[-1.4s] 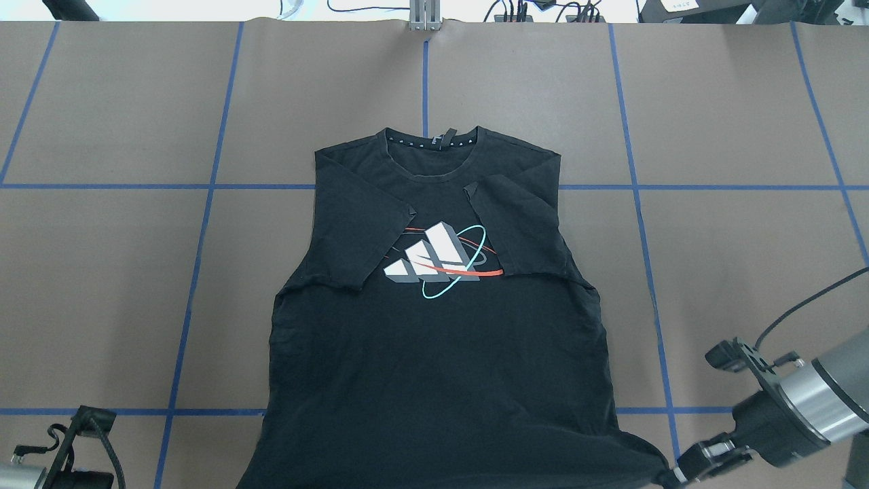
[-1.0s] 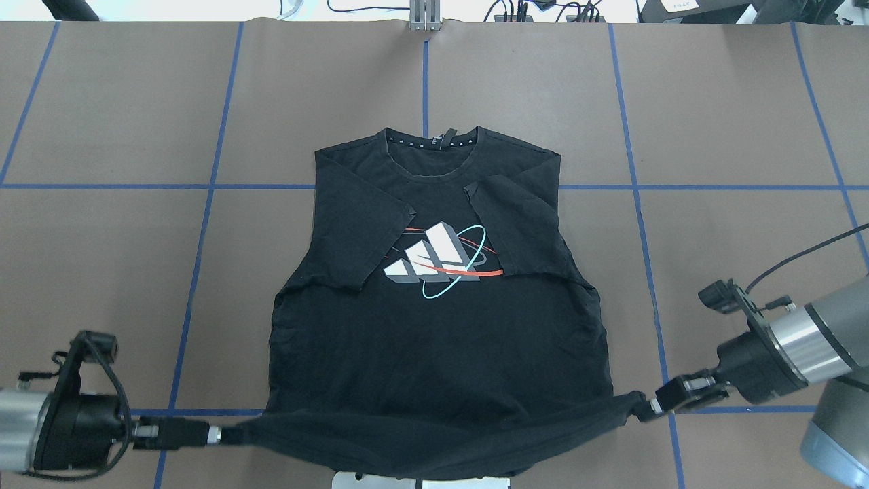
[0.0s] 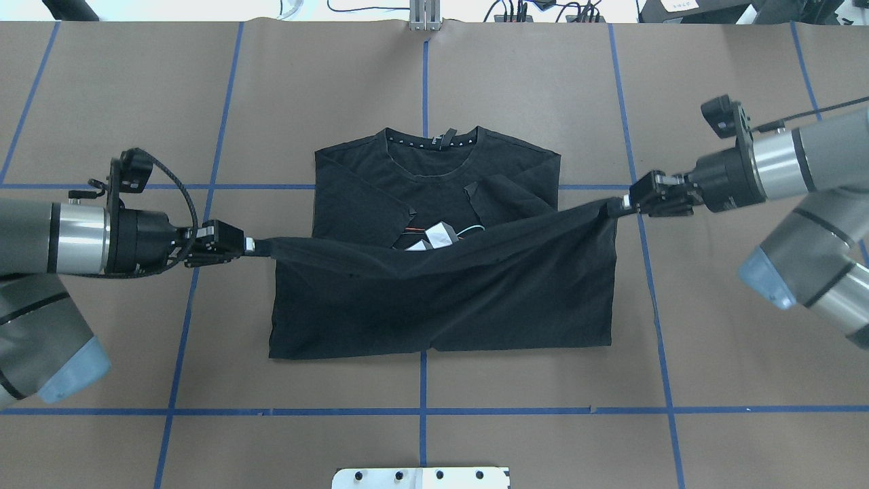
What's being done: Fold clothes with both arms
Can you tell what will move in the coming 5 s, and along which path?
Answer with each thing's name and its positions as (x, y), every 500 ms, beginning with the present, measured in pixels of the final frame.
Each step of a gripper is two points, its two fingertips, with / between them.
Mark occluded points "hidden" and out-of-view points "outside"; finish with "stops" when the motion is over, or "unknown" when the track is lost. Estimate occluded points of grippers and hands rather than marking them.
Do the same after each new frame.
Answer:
black T-shirt: (440, 254) (437, 248) (434, 243) (433, 239) stops
robot's left gripper: (271, 251)/(271, 251) (253, 207)/(253, 207) (243, 200)/(243, 200) (227, 227)/(227, 227) (237, 258)/(238, 258) (221, 289)/(221, 289) (207, 303)/(207, 303) (208, 291)/(208, 291) (232, 250)/(232, 250) (260, 215)/(260, 215) (254, 204)/(254, 204)
robot's right gripper: (607, 212)/(608, 213) (600, 153)/(602, 154) (599, 143)/(600, 144) (617, 185)/(618, 186) (644, 235)/(646, 236) (649, 246)/(650, 246) (652, 251)/(653, 252) (649, 239)/(650, 240) (636, 221)/(638, 222) (602, 189)/(603, 190) (583, 163)/(585, 164)

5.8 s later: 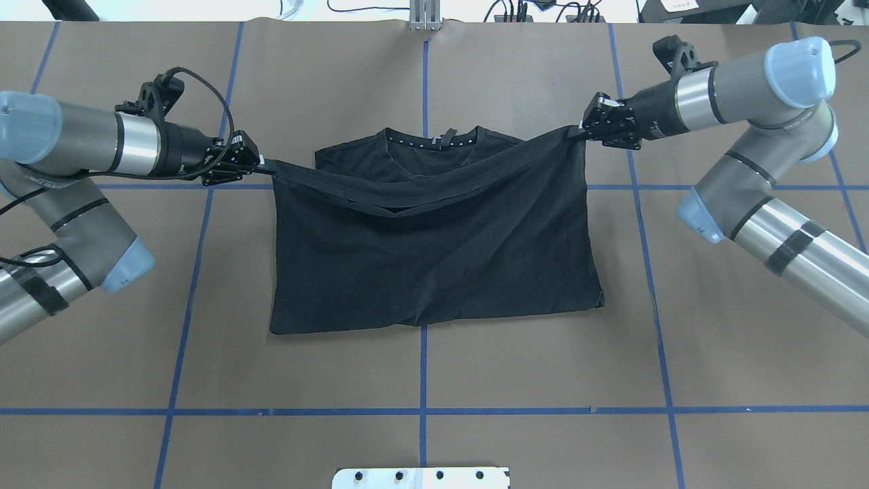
black T-shirt: (434, 232) (433, 232) (432, 227) (430, 215) stops
robot's left gripper: (275, 168)/(276, 168) (275, 157)/(275, 156) (267, 156)/(267, 156) (257, 160)/(257, 160) (259, 159)/(259, 159) (270, 152)/(270, 152) (271, 151)/(273, 149) (251, 149)/(275, 123) (252, 140)/(281, 109) stops
robot's right gripper: (568, 135)/(570, 137) (552, 128)/(554, 129) (563, 124)/(564, 126) (572, 124)/(574, 125) (571, 123)/(573, 125) (564, 123)/(566, 124) (558, 120)/(569, 130) (553, 113)/(583, 140) (561, 174)/(593, 197) (565, 240)/(599, 260) (568, 263)/(602, 281)

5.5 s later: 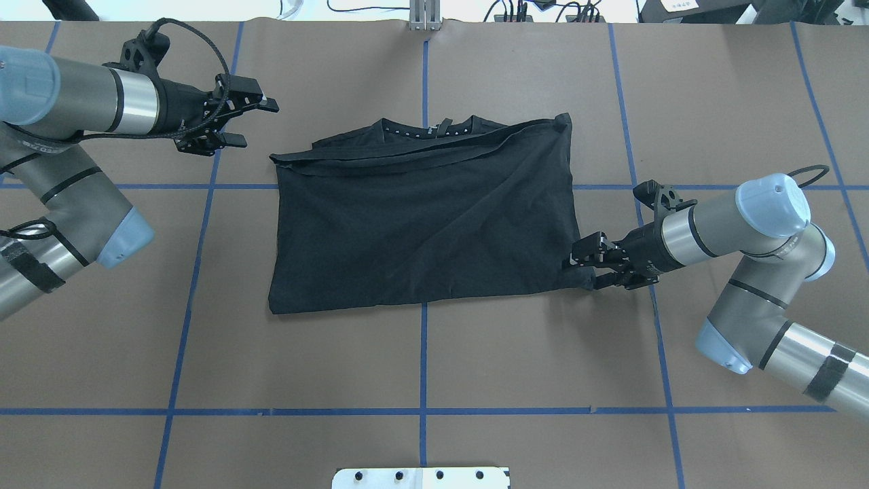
black T-shirt: (430, 217) (429, 219) (429, 239) (434, 304) (440, 325) stops
robot's left gripper: (247, 140)/(277, 108) (245, 141)/(275, 109) (241, 144)/(270, 112) (232, 152)/(261, 120) (230, 159)/(259, 127) (232, 209)/(261, 179) (246, 279)/(273, 252) (248, 292)/(276, 267) (248, 293)/(277, 268) stops
robot's right gripper: (563, 266)/(595, 284) (568, 281)/(571, 283) (555, 316)/(557, 317) (513, 439)/(515, 440) (503, 462)/(524, 468) (514, 331)/(553, 354) (526, 268)/(561, 295) (527, 261)/(562, 289) stops

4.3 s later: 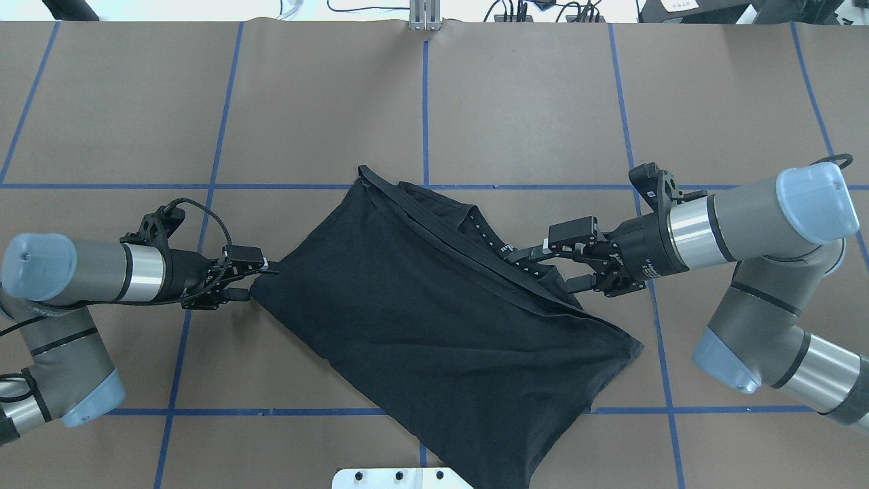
black T-shirt: (443, 327) (443, 327) (443, 327) (444, 326) (447, 325) (433, 295) (420, 265) (411, 244) stops
robot's left gripper: (251, 293)/(278, 269) (253, 295)/(280, 272) (257, 297)/(283, 274) (268, 294)/(284, 280) (271, 275)/(271, 275) (277, 193)/(278, 192) (319, 120)/(320, 120) (331, 87)/(331, 87) (321, 76)/(341, 54) (285, 75)/(315, 40) (256, 95)/(288, 60)
robot's right gripper: (530, 257)/(564, 286) (531, 256)/(565, 285) (531, 256)/(565, 284) (532, 255)/(566, 283) (533, 254)/(567, 282) (535, 251)/(569, 280) (544, 239)/(577, 269) (549, 233)/(582, 264) (550, 232)/(583, 257) (534, 237)/(572, 245) (478, 238)/(523, 236)

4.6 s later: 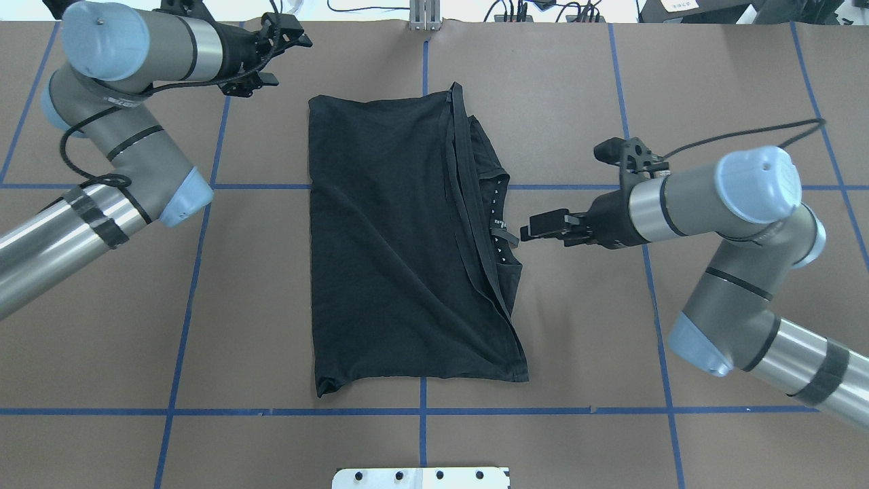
robot's left gripper: (277, 79)/(307, 44) (253, 99)/(284, 63) (249, 107)/(281, 71) (248, 109)/(280, 74) (248, 112)/(280, 77) (249, 113)/(281, 78) (251, 114)/(283, 79) stops
robot's right gripper: (520, 235)/(560, 240) (472, 245)/(518, 240) (470, 259)/(508, 247) (473, 267)/(498, 258) (480, 265)/(497, 258) (485, 261)/(497, 256) (495, 249)/(509, 243) (497, 238)/(521, 228) (474, 231)/(506, 218) (465, 256)/(486, 247) (458, 283)/(477, 273)

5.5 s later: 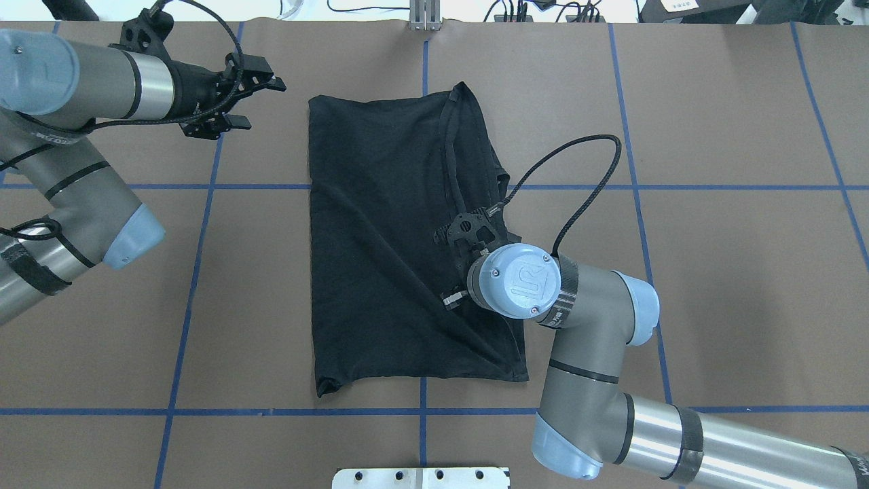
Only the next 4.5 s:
robot's right gripper: (462, 288)/(480, 278) (467, 286)/(483, 277) (475, 280)/(485, 275) (484, 272)/(491, 268) (493, 262)/(506, 256) (504, 256)/(519, 248) (480, 246)/(510, 231) (459, 234)/(486, 221) (461, 227)/(479, 219) (463, 227)/(477, 220)

